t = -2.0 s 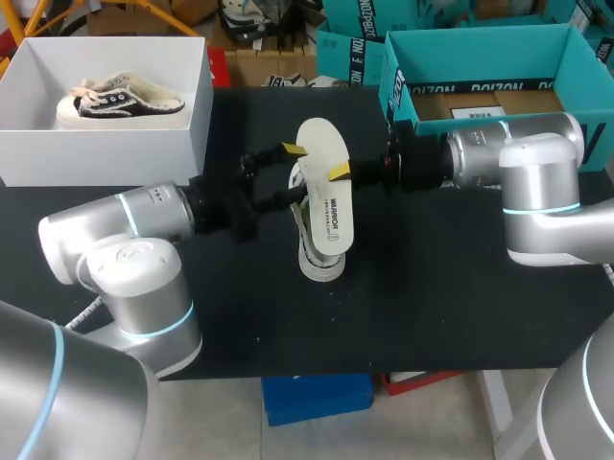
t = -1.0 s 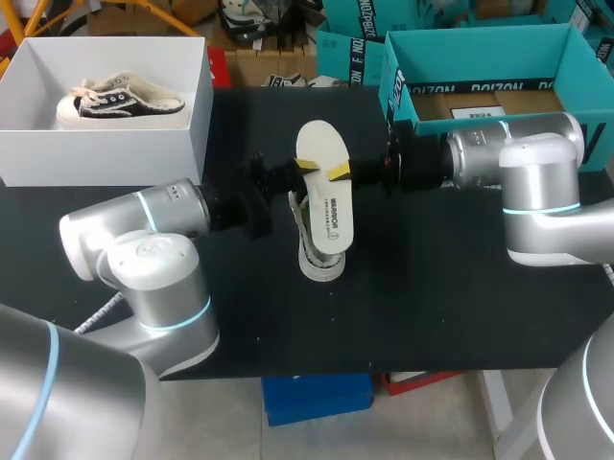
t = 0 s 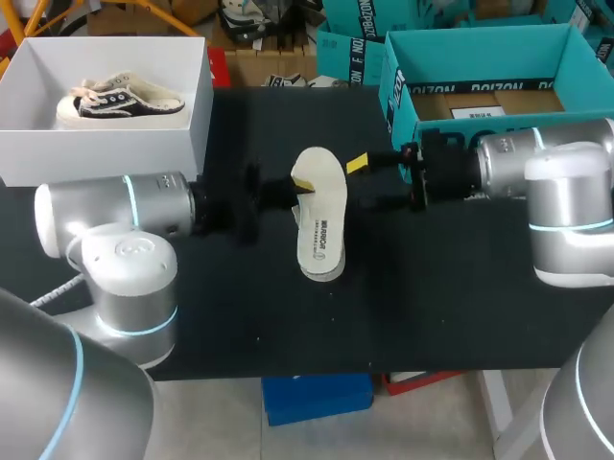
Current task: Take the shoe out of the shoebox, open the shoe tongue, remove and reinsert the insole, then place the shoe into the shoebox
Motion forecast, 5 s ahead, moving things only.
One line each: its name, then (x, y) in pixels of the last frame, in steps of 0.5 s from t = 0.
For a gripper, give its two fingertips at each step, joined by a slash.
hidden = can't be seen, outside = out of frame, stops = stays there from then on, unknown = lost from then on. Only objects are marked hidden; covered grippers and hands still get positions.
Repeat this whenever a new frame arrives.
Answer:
white insole with blue underside: (320, 210) (308, 242) (301, 256) (298, 257) (298, 258) (301, 256) (307, 252) (312, 248) (313, 250) (309, 251) (314, 248)
robot's left gripper: (315, 183)/(314, 184) (302, 216)/(302, 218) (296, 230)/(296, 232) (296, 234)/(296, 236) (296, 234)/(295, 236) (300, 239)/(300, 241) (308, 230)/(307, 232) (315, 225)/(313, 226) (315, 227)/(313, 228) (310, 231)/(309, 232) (315, 224)/(314, 225)
robot's right gripper: (346, 170)/(355, 201) (363, 176)/(380, 211) (371, 177)/(396, 214) stops

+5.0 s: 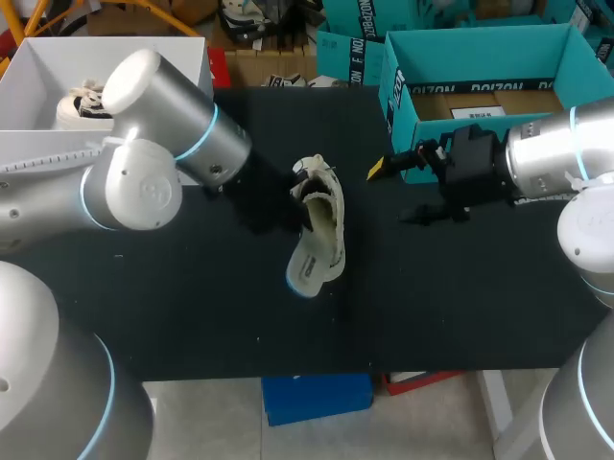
white insole with blue underside: (314, 248) (320, 238) (320, 235) (320, 228) (325, 222) (326, 227) (326, 228) (326, 226) (327, 221) (328, 217) (329, 213)
robot's left gripper: (315, 224)/(314, 225) (321, 212)/(320, 213) (321, 212)/(320, 213) (319, 206)/(318, 207) (317, 195)/(316, 196) (330, 196)/(320, 206) (343, 195)/(321, 218) (325, 217)/(325, 217) (325, 215)/(324, 216) (323, 210)/(322, 210) (321, 202)/(320, 202)

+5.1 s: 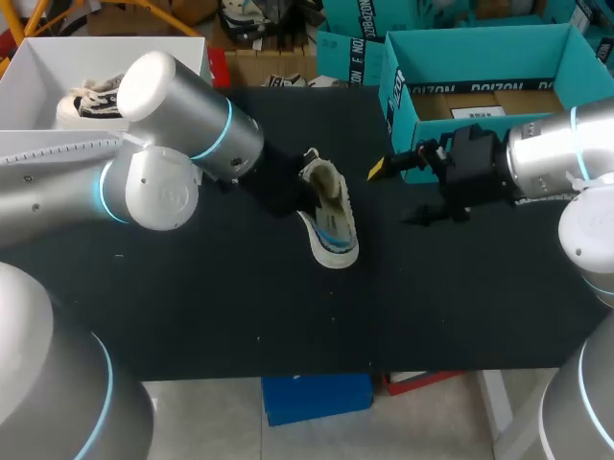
robot's left gripper: (322, 201)/(322, 201) (341, 192)/(324, 211) (345, 200)/(321, 225) (333, 219)/(322, 230) (328, 224)/(327, 224) (331, 212)/(330, 213) (337, 212)/(336, 213) (331, 213)/(330, 213) (329, 207)/(328, 207) (344, 200)/(326, 221) (345, 203)/(321, 230)

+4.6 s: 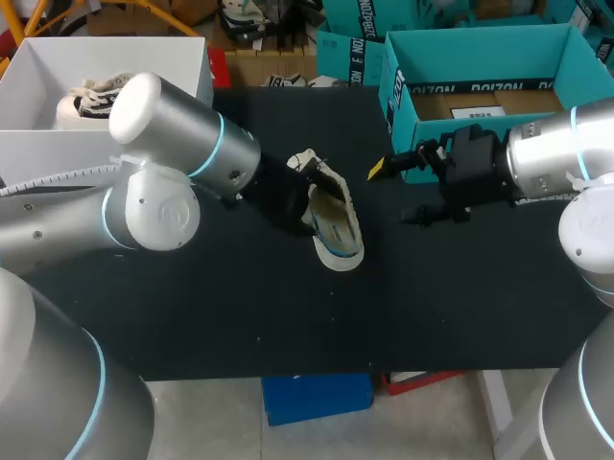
white insole with blue underside: (332, 217) (333, 217) (336, 216) (340, 214) (343, 213) (345, 214) (345, 222) stops
robot's left gripper: (345, 197)/(322, 224) (344, 205)/(324, 229) (333, 222)/(332, 223) (336, 220)/(336, 220) (343, 223)/(342, 223) (347, 220)/(346, 221) (352, 233)/(349, 239) (357, 200)/(335, 237) (359, 197)/(336, 237) (358, 204)/(344, 227) (357, 205)/(342, 227)

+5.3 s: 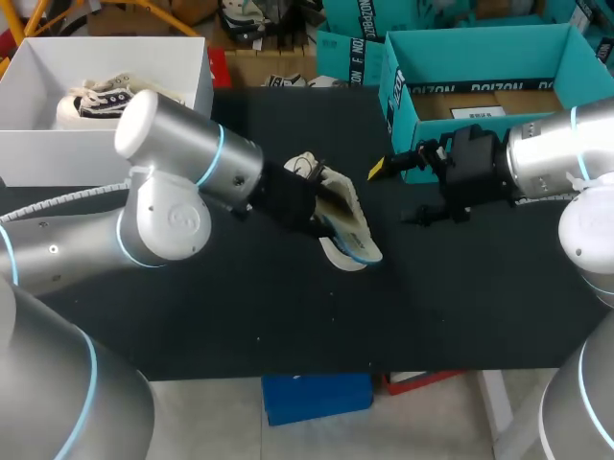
white insole with blue underside: (344, 224) (348, 218) (353, 218) (354, 215) (349, 211) (344, 206) (339, 202) (340, 206) (344, 205) (344, 204) (340, 200)
black and white canvas sneaker: (328, 211) (329, 211) (330, 211) (332, 209) (330, 205) (327, 201) stops
robot's left gripper: (354, 207)/(341, 226) (353, 219)/(352, 221) (360, 219)/(359, 221) (358, 211)/(356, 213) (355, 209)/(354, 211) (344, 205)/(343, 207) (337, 195)/(336, 196) (348, 189)/(340, 202) (362, 186)/(348, 206) (353, 203)/(352, 206) (346, 197)/(344, 199)

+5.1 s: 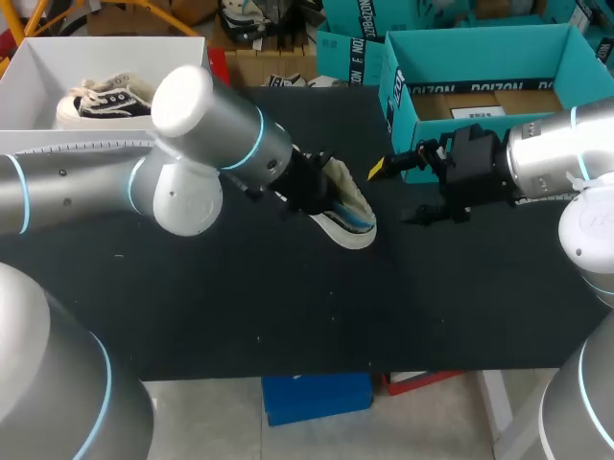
robot's left gripper: (343, 197)/(341, 199) (353, 188)/(345, 199) (375, 181)/(353, 219) (366, 202)/(361, 210) (358, 203)/(356, 206) (348, 201)/(346, 204) (350, 198)/(349, 201) (367, 175)/(349, 208) (365, 184)/(348, 213) (358, 204)/(357, 206) (350, 198)/(349, 199)

